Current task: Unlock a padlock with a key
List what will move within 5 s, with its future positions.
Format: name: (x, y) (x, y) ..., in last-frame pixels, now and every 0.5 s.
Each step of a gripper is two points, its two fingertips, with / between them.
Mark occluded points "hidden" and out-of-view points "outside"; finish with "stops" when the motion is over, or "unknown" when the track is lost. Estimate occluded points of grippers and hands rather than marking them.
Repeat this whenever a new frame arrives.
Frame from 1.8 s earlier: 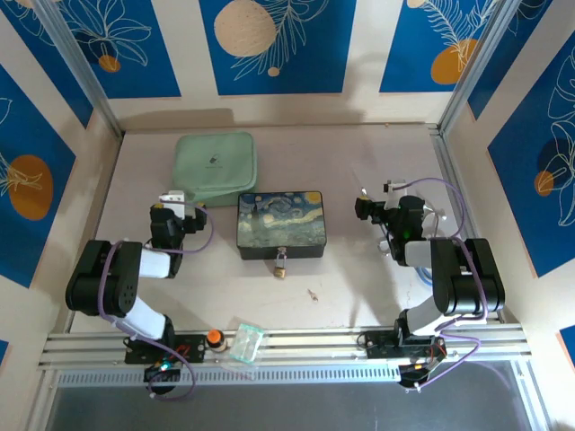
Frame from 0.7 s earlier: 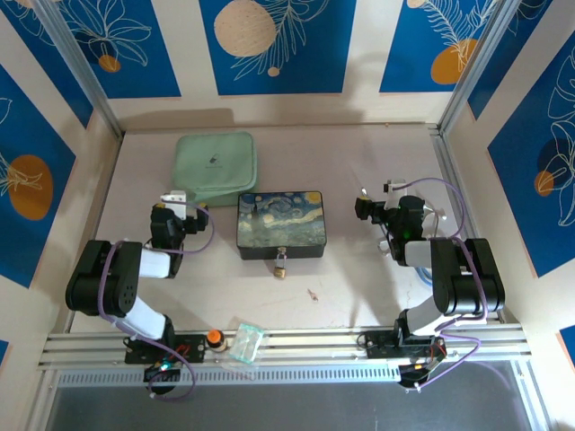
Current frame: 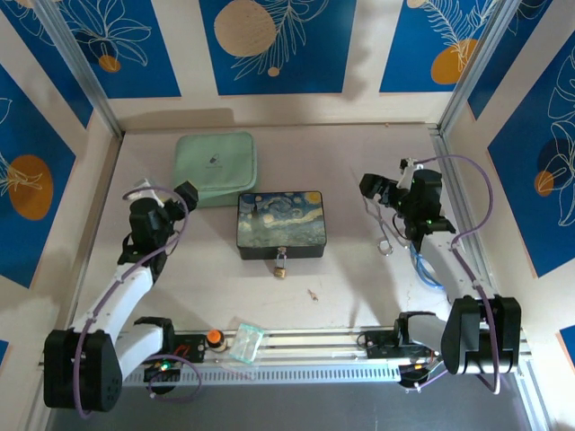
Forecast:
left gripper: (187, 195)/(193, 203) (225, 230)/(229, 237) (242, 241)/(246, 249) (259, 252)/(263, 260) (277, 263)/(280, 272) (278, 261)/(282, 272) (281, 256)/(284, 272) (286, 249)/(284, 276) (293, 243)/(286, 278) (288, 250)/(283, 269) (284, 254)/(281, 264)
right gripper: (366, 184)/(363, 194) (339, 233)/(338, 242) (329, 252)/(330, 263) (318, 271)/(322, 284) (308, 290)/(314, 304) (312, 293)/(316, 302) (315, 291)/(317, 297) (305, 278)/(306, 283) (288, 262)/(289, 268) (289, 260)/(289, 267) (289, 256)/(290, 266)

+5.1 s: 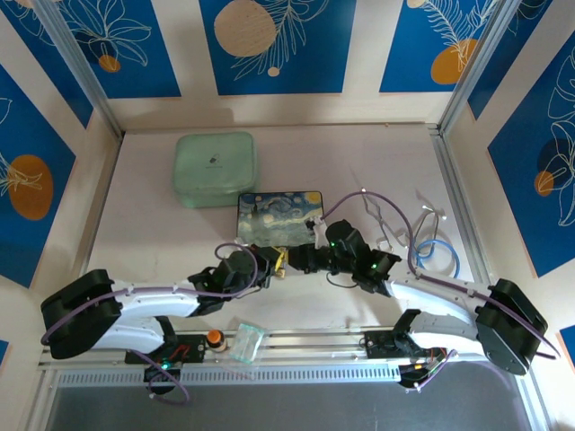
small metal key: hidden hidden (285, 219) (284, 219) (284, 218) (284, 219) (283, 221) (281, 225) (291, 234) (300, 244) (307, 253)
left gripper: (284, 254)/(280, 263) (284, 235)/(281, 244) (284, 217)/(282, 225) (284, 209)/(282, 217) (284, 208)/(282, 216) (284, 208)/(282, 216) (283, 210)/(282, 219) (282, 215)/(280, 224) (277, 228)/(276, 241) (277, 245)/(275, 261) (282, 261)/(278, 277)
right gripper: (289, 255)/(290, 266) (287, 245)/(289, 253) (285, 234)/(287, 241) (283, 228)/(285, 234) (281, 225)/(284, 232) (280, 223)/(282, 229) (280, 223)/(281, 228) (280, 225)/(282, 230) (292, 234)/(293, 239) (302, 244)/(303, 249) (309, 254)/(310, 259)

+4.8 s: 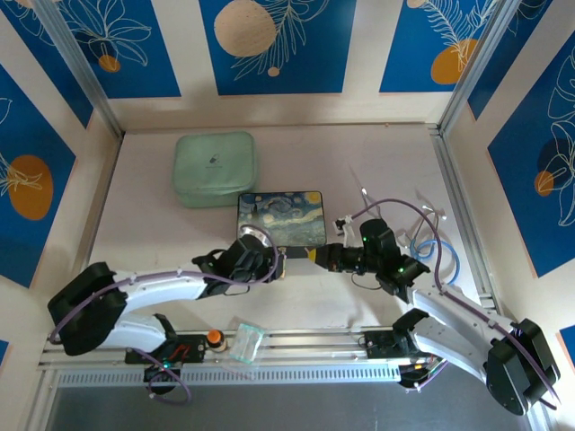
small metal key: (305, 251) (308, 256) (311, 261) (302, 269) (301, 270) (298, 265) (296, 263) (296, 260) (296, 258) (296, 257) (293, 253)
brass padlock: (280, 267) hidden hidden (284, 261) (287, 257) (287, 255) (289, 249) (289, 245) (288, 245) stops
Starry Night tin box: (281, 224) (281, 224) (280, 224) (277, 223) (277, 218) (277, 218) (277, 215) stops
left gripper: (282, 260)/(278, 277) (283, 262)/(279, 277) (283, 265)/(279, 277) (287, 265)/(284, 273) (293, 261)/(289, 267) (292, 258)/(289, 264) (296, 253)/(291, 259) (296, 249)/(292, 256) (295, 249)/(291, 255) stops
right gripper: (308, 252)/(309, 257) (310, 258)/(311, 262) (312, 263)/(313, 268) (304, 270)/(304, 275) (303, 270)/(303, 275) (300, 265)/(300, 270) (298, 262)/(298, 268) (297, 260)/(297, 265) (297, 258)/(297, 264) (297, 257)/(297, 262) (296, 253)/(295, 259)

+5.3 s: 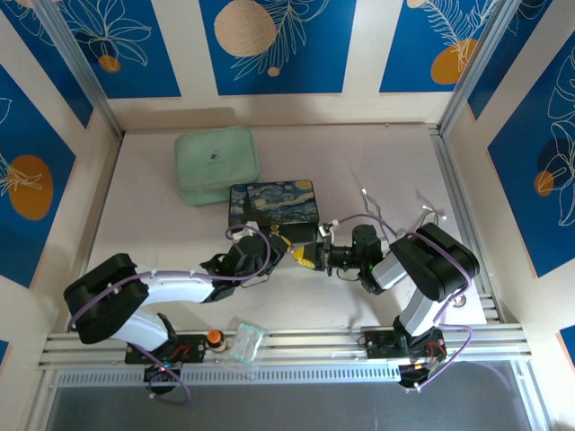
left gripper: (291, 244)/(287, 251) (292, 241)/(287, 248) (293, 241)/(288, 248) (293, 245)/(288, 252) (294, 247)/(289, 253) (295, 247)/(290, 253) (294, 247)/(289, 253) (293, 250)/(288, 256) (292, 254)/(287, 260) stops
right gripper: (295, 251)/(294, 257) (295, 245)/(294, 251) (296, 244)/(296, 251) (305, 252)/(304, 259) (304, 253)/(303, 260) (304, 255)/(303, 262) (300, 254)/(300, 261) (298, 259)/(299, 266) (297, 266)/(298, 272) (294, 267)/(296, 273) (291, 263)/(293, 268)

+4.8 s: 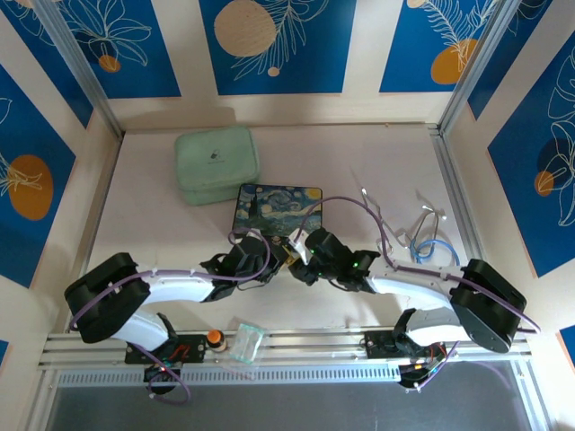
small metal key: (292, 261) (292, 261) (293, 261) (294, 260) (294, 262) (292, 266) (287, 272) (276, 277) hidden hidden hidden
brass padlock: (285, 251) (285, 251) (286, 250) (286, 250) (286, 252) (284, 257) (281, 262) hidden hidden hidden hidden
Starry Night tin box: (277, 217) (277, 216) (277, 216) (278, 216) (277, 218) (275, 220) (273, 221) (267, 221) (265, 217) stops
left gripper: (291, 256)/(287, 262) (291, 255)/(287, 261) (292, 255)/(288, 261) (294, 254)/(289, 260) (293, 257)/(288, 263) (291, 261)/(286, 267) (285, 266)/(281, 272) (275, 267)/(272, 273) (269, 265)/(265, 272) stops
right gripper: (291, 263)/(293, 268) (290, 262)/(293, 268) (293, 261)/(295, 266) (295, 260)/(297, 265) (299, 259)/(301, 266) (302, 257)/(302, 266) (302, 242)/(303, 253) (300, 230)/(300, 241) (296, 226)/(296, 238) stops

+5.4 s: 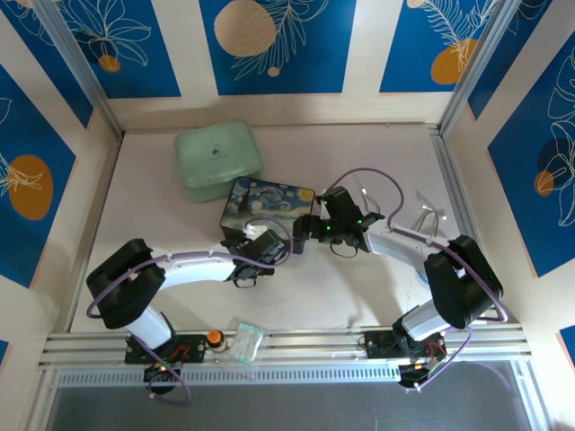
Starry Night tin box: (267, 215) (266, 216) (264, 217) (262, 220) (262, 223) (257, 229) stops
left gripper: (270, 264)/(266, 271) (270, 265)/(267, 272) (273, 268)/(269, 275) (275, 272)/(271, 280) (277, 275)/(273, 282) (279, 279)/(274, 286) (279, 279)/(274, 287) (279, 279)/(273, 288) (276, 276)/(269, 287) (259, 266)/(250, 278) (249, 263)/(238, 276)
right gripper: (296, 224)/(296, 236) (296, 225)/(296, 237) (296, 224)/(296, 236) (296, 224)/(296, 236) (297, 224)/(297, 236) (297, 223)/(297, 234) (296, 223)/(296, 235) (295, 224)/(295, 236) (296, 225)/(296, 237) (289, 246)/(291, 258) (274, 277)/(278, 288)

